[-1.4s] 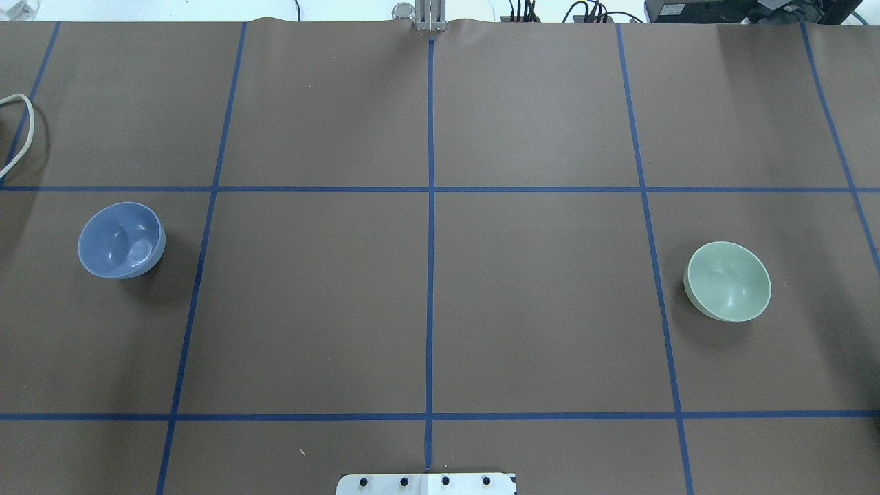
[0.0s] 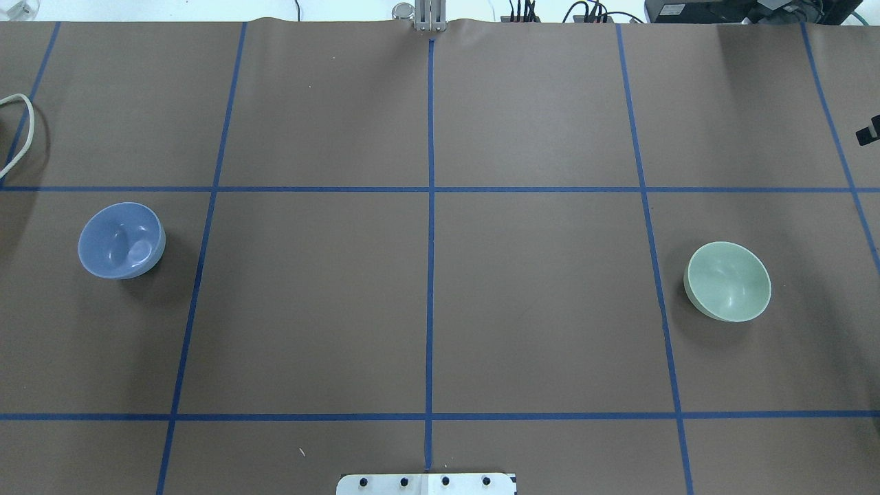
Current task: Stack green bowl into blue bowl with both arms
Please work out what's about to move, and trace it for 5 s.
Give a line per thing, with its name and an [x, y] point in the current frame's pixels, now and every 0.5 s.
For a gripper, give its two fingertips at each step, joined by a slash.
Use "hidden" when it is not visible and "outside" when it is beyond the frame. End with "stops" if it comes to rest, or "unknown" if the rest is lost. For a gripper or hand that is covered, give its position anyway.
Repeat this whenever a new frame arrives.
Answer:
blue bowl: [122, 241] [122, 241] [122, 241] [122, 241] [122, 241] [126, 238] [168, 216] [262, 220] [374, 236] [437, 246] [434, 249]
robot's left gripper: outside outside outside/[46, 197] [38, 201]/[84, 212] [71, 216]/[98, 224] [94, 227]/[96, 228] [125, 215]/[127, 215] [238, 203]/[240, 203] [367, 235]/[369, 235] [400, 249]/[402, 249] [394, 252]/[396, 252]
robot's right gripper: [862, 139]/outside [838, 144]/outside [816, 159]/[866, 143] [813, 162]/[863, 145] [811, 163]/[860, 147] [811, 164]/[860, 148] [810, 164]/[859, 147] [809, 162]/[858, 146] stops

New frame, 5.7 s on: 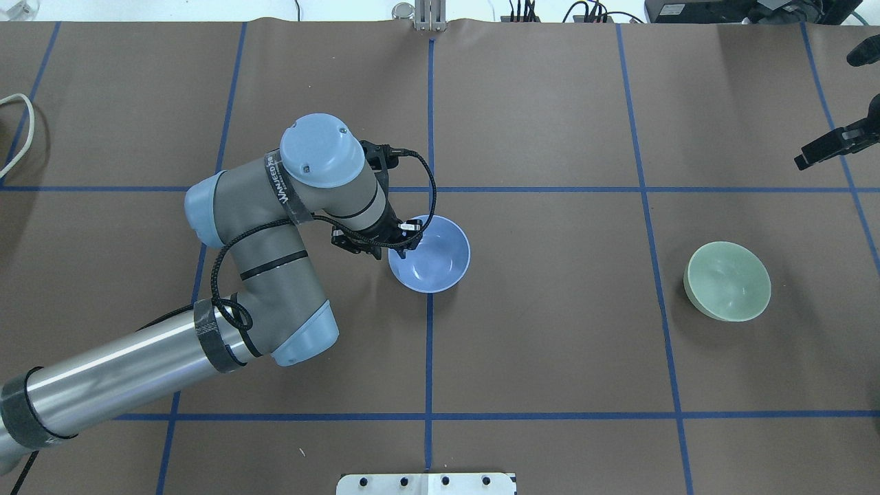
green bowl: [727, 282] [727, 282] [727, 282] [727, 282] [727, 282] [727, 282] [727, 282] [725, 285] [687, 252] [605, 230] [507, 215]
robot's left gripper: [383, 253]/[401, 253] [343, 224]/[395, 223] [190, 168]/[241, 178] outside/[41, 141] outside outside outside outside outside outside outside
robot's right gripper: [800, 164]/[849, 148] [796, 165]/[844, 150] [780, 190]/[826, 175] [774, 229]/[821, 212] [752, 252]/[798, 234] [738, 266]/[778, 250] [749, 274]/[769, 266] [755, 273]/[758, 272] [723, 252]/[725, 252] [657, 191]/[660, 191] [541, 192]/[543, 192]

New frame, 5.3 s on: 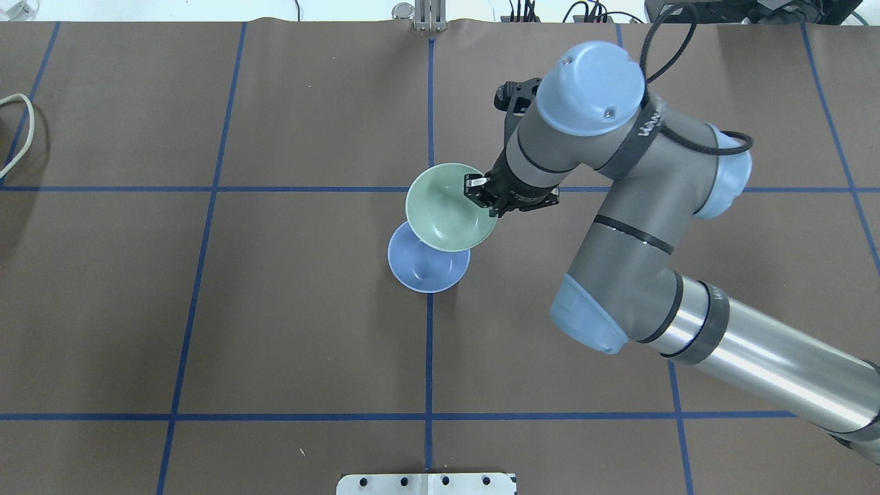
green bowl: [451, 206] [420, 230] [424, 245] [426, 250] stops
robot's right gripper: [493, 212]/[496, 213] [459, 235]/[461, 235] [462, 247]/[464, 247] [467, 251]/[469, 251] [468, 256]/[470, 256] [467, 258]/[470, 259] [462, 246]/[479, 246] [522, 159]/[573, 160] [691, 94]/[745, 86] [874, 114]/outside outside

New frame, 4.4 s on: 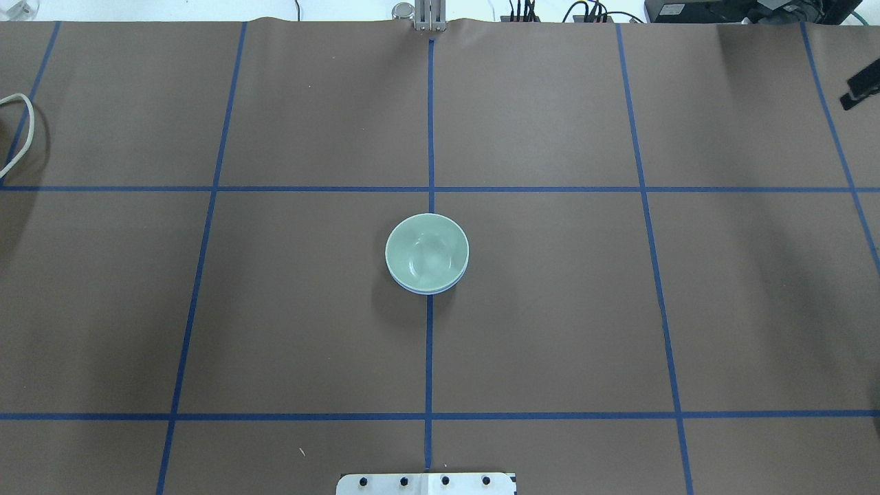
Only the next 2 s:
robot's right gripper: [847, 106]/outside outside outside stops

